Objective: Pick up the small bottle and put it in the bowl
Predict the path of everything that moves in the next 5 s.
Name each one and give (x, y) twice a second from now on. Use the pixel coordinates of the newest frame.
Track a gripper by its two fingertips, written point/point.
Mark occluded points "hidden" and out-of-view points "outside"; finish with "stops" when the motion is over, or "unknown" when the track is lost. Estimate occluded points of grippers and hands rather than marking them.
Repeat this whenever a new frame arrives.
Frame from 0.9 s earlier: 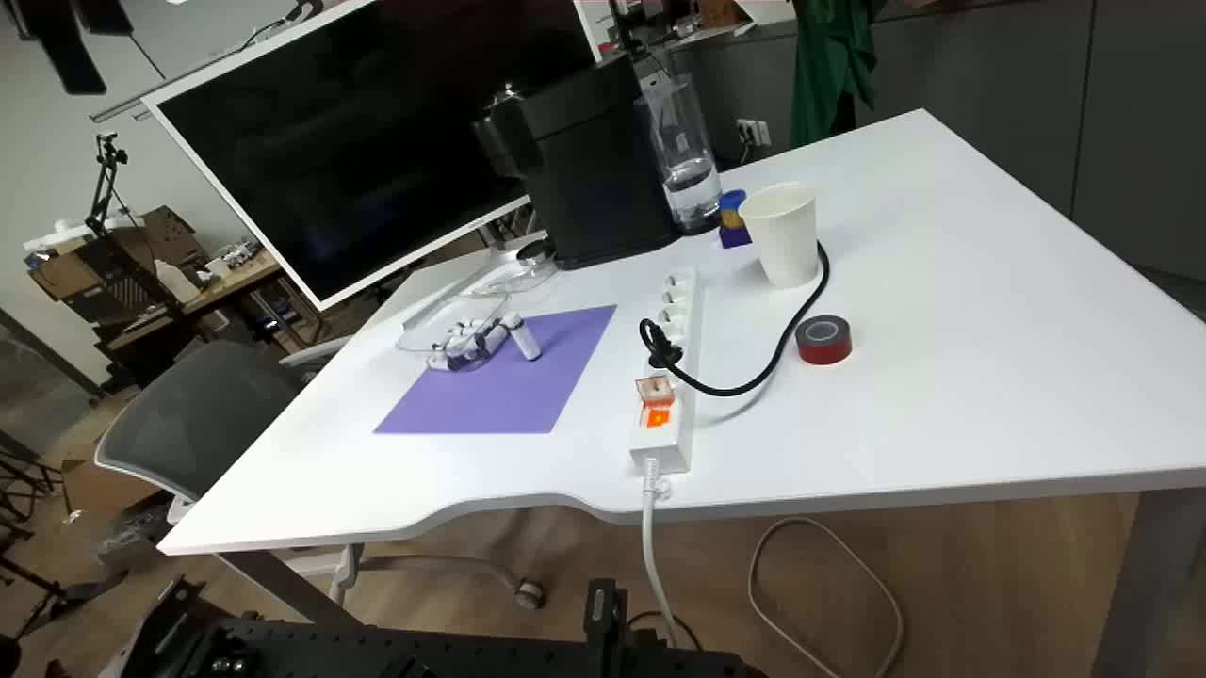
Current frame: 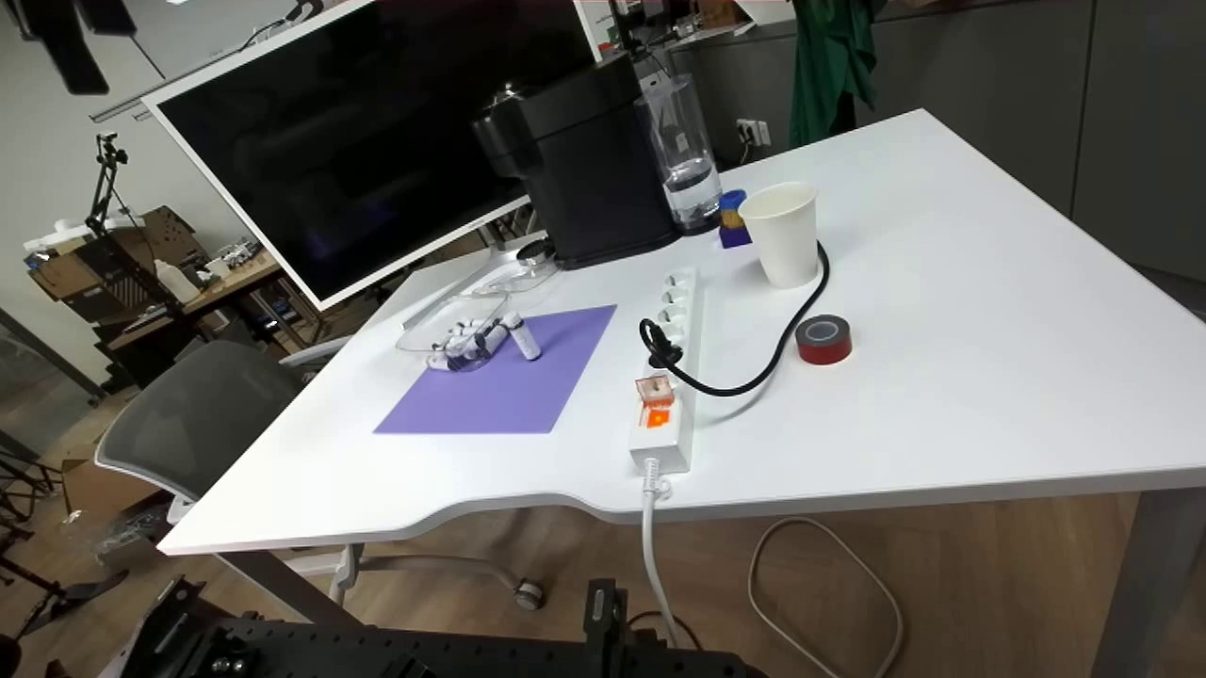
small white bottle: (522, 337) (522, 337) (522, 337) (522, 337) (522, 337) (522, 337) (520, 332) (514, 315) (475, 289) (453, 297) (465, 321)
gripper: (120, 32)/(95, 88) (298, 132)/(256, 166) (488, 242)/(445, 251) (519, 271)/(478, 274) (533, 310)/(490, 314) (539, 325)/(497, 330) (544, 336)/(516, 340) (537, 331)/(524, 333) (485, 280)/(472, 285) (447, 293)/(435, 298) (484, 317)/(471, 322)

